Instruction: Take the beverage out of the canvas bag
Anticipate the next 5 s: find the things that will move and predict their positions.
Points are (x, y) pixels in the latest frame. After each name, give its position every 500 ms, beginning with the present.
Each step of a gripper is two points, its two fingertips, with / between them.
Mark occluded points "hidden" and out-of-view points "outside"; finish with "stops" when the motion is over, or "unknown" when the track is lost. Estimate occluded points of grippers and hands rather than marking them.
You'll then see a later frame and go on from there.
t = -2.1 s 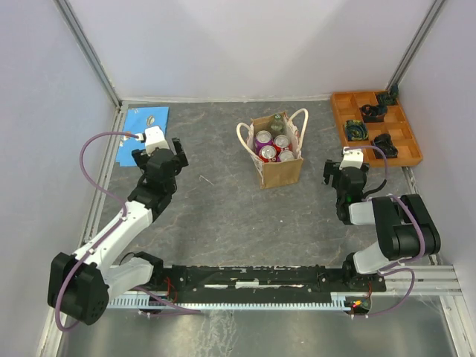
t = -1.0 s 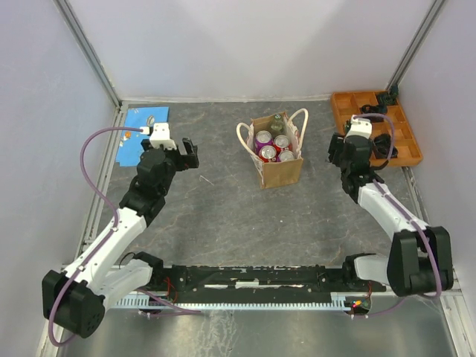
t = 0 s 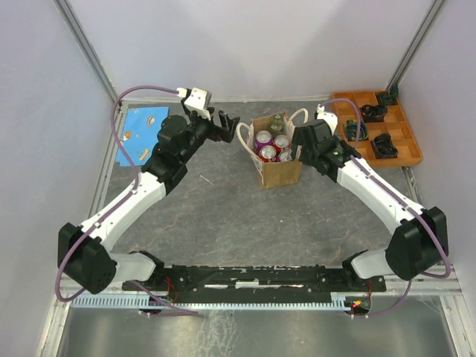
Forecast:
robot's left gripper: (215, 108)/(239, 117) (246, 107)/(262, 116) (263, 129)/(275, 139) (254, 137)/(271, 151) (258, 143)/(273, 157) (260, 144)/(276, 157) (262, 137)/(279, 152) (258, 136)/(276, 150) (260, 145)/(274, 157) (262, 150)/(275, 162) (263, 151)/(275, 162)
robot's right gripper: (294, 153)/(319, 158) (289, 163)/(313, 167) (290, 166)/(313, 169) stops

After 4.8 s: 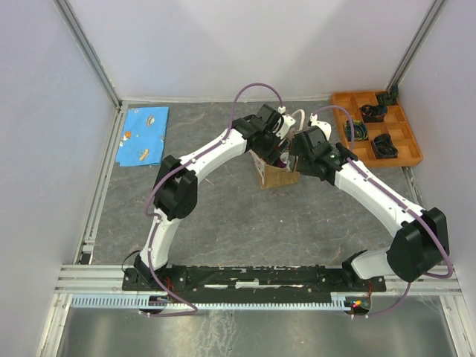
red cola can: (269, 158) (269, 158) (269, 158) (269, 151) (266, 140) (263, 124) (223, 104) (210, 134) (214, 138) (223, 148) (226, 151)
robot's left gripper: (262, 151)/(275, 163) (263, 151)/(275, 162) (262, 151)/(274, 162) (265, 137)/(278, 149) (265, 122)/(278, 135) (259, 107)/(275, 119) (215, 84)/(234, 91) (198, 123)/(215, 125) (201, 128)/(218, 130) (212, 139)/(228, 143) (217, 142)/(233, 146)
robot's right gripper: (292, 166)/(315, 170) (292, 166)/(315, 170) (293, 168)/(316, 171) (297, 166)/(320, 169) (301, 161)/(324, 165) (305, 160)/(328, 165) (328, 147)/(357, 154) (348, 138)/(377, 148) (345, 141)/(374, 151) (343, 141)/(371, 152) (340, 142)/(368, 153)

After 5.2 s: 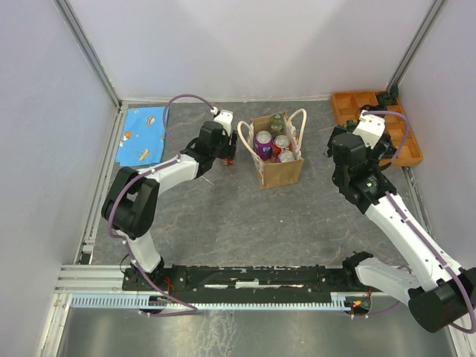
robot's left gripper: (216, 142)/(233, 147) (208, 134)/(230, 140) (209, 85)/(233, 91) (274, 120)/(287, 131) (272, 149)/(282, 159) (274, 152)/(284, 164) (279, 145)/(291, 160) (283, 145)/(298, 156) (276, 151)/(293, 159) (276, 151)/(296, 160) (277, 152)/(297, 161)
robot's right gripper: (339, 142)/(367, 153) (334, 143)/(362, 153) (338, 143)/(365, 153) (341, 146)/(369, 157) (341, 147)/(369, 157) (338, 148)/(366, 158) (335, 149)/(363, 158) (332, 149)/(360, 158) (332, 148)/(360, 157) (329, 151)/(356, 159) (326, 151)/(353, 159)

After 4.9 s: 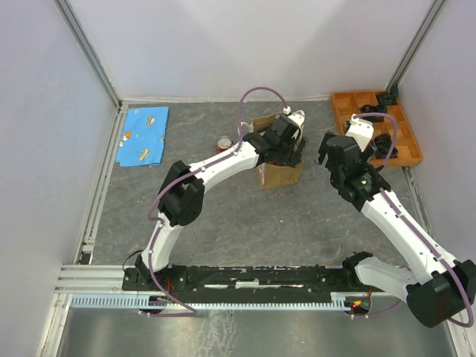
purple soda can: (283, 163) (283, 163) (283, 163) hidden (278, 155) (266, 135) (240, 107) (201, 107) (200, 127) (198, 147) (197, 151)
robot's left gripper: (277, 152)/(297, 161) (278, 153)/(297, 162) (281, 157)/(297, 164) (281, 157)/(296, 166) (280, 148)/(294, 160) (266, 131)/(281, 142) (234, 87)/(253, 95) (187, 98)/(206, 100) (188, 143)/(204, 143) stops
robot's right gripper: (326, 151)/(353, 159) (326, 151)/(352, 159) (325, 152)/(351, 160) (324, 151)/(351, 160) (324, 149)/(350, 159) (330, 145)/(356, 155) (335, 145)/(361, 156) (332, 146)/(358, 156) (330, 147)/(357, 156) stops

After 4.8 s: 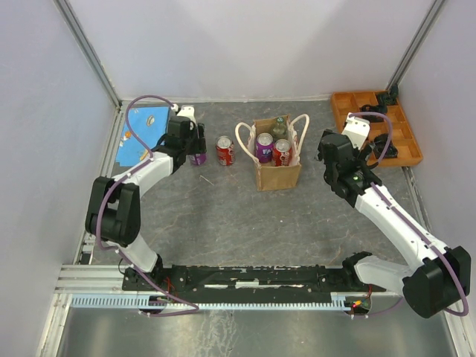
red cola can: (281, 154) (281, 154) (281, 154) (281, 154) (281, 154) (281, 154) (281, 154) (281, 154) (281, 154) (288, 138) hidden
robot's left gripper: (187, 143)/(203, 143) (188, 142)/(205, 141) (186, 136)/(208, 135) (235, 99)/(257, 114) (277, 128)/(289, 141) (276, 136)/(290, 150) (275, 142)/(288, 156) (276, 144)/(289, 156) (277, 145)/(289, 156) (282, 132)/(294, 144) (271, 100)/(286, 113)
robot's right gripper: (328, 148)/(355, 157) (327, 149)/(353, 157) (326, 149)/(352, 157) (334, 146)/(360, 157) (344, 146)/(370, 159) (352, 141)/(379, 156) (354, 141)/(381, 156) (353, 141)/(380, 156) (350, 141)/(377, 156) stops

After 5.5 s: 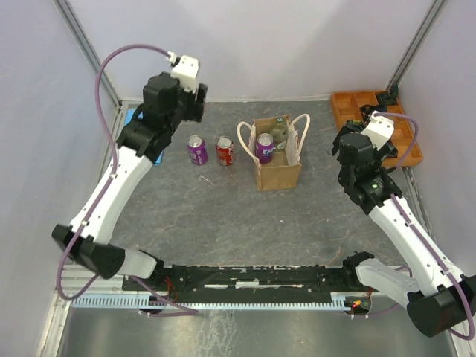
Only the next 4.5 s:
red cola can: hidden (191, 163) (190, 171) stops
robot's left gripper: (181, 95)/(203, 102) (176, 159)/(195, 163) (174, 166)/(193, 167) (180, 163)/(198, 164) (179, 166)/(202, 167) (181, 131)/(206, 133) (249, 94)/(271, 107) (266, 127)/(283, 143) (260, 137)/(276, 152) (260, 133)/(276, 149)

